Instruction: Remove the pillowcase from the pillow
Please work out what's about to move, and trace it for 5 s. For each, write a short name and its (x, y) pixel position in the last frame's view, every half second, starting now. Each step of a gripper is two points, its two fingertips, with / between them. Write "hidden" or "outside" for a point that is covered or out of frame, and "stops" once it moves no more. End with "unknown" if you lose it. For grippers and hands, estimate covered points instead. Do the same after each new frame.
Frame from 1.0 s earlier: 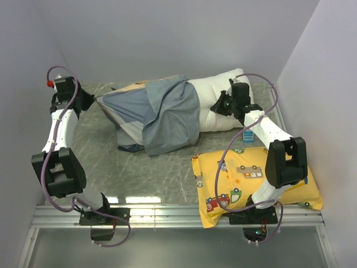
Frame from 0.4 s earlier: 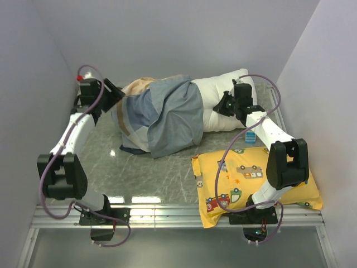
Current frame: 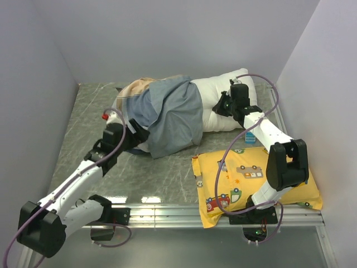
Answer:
white pillow: (189, 109) (189, 109) (192, 106) (190, 105) (191, 105) (198, 117) (191, 118) (191, 114) (190, 113) stops
blue-grey pillowcase: (160, 114) (160, 114) (157, 111) (155, 110) (155, 111) (152, 122) (153, 127) (154, 120) (152, 119) (128, 113) (133, 117)
robot's left gripper: (135, 139)/(149, 132) (146, 144)/(159, 139) (149, 132)/(149, 132) (146, 128)/(146, 128) (145, 106)/(145, 106) (130, 91)/(130, 91) (126, 88)/(134, 82) (128, 89)/(143, 82) (153, 106)/(153, 106) (98, 110)/(98, 110) (115, 113)/(115, 113)
robot's right gripper: (214, 109)/(214, 109) (213, 110)/(213, 110) (197, 122)/(211, 123) (198, 121)/(210, 124) (212, 102)/(212, 102) (195, 90)/(195, 90) (198, 89)/(214, 91) (205, 110)/(215, 112) (210, 109)/(210, 109) (213, 109)/(213, 109) (202, 108)/(216, 110)

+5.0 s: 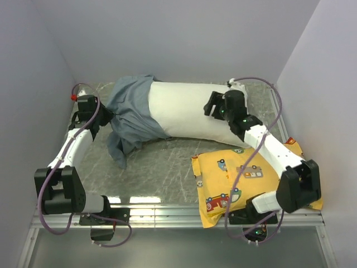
white pillow: (188, 112) (188, 111) (192, 106) (204, 107) (203, 106) (203, 107) (210, 113) (217, 114) (213, 106) (208, 101) (185, 119)
blue-grey pillowcase: (133, 117) (134, 118) (139, 116) (148, 118) (146, 108) (136, 110) (131, 112) (134, 115) (140, 116) (147, 116) (142, 124)
robot's left gripper: (114, 113)/(114, 113) (122, 107)/(124, 106) (125, 93)/(140, 87) (148, 117)/(164, 115) (139, 118)/(139, 118) (109, 119)/(109, 119) (94, 108)/(94, 108) (99, 113)/(99, 113) (109, 120)/(109, 120) (121, 128)/(121, 128) (124, 131)/(126, 129)
robot's right gripper: (204, 107)/(218, 110) (176, 130)/(190, 125) (184, 108)/(184, 108) (191, 100)/(191, 100) (198, 100)/(198, 100) (211, 99)/(211, 99) (219, 105)/(219, 105) (223, 101)/(223, 101) (224, 86)/(224, 86) (207, 73)/(207, 73) (176, 111)/(176, 111)

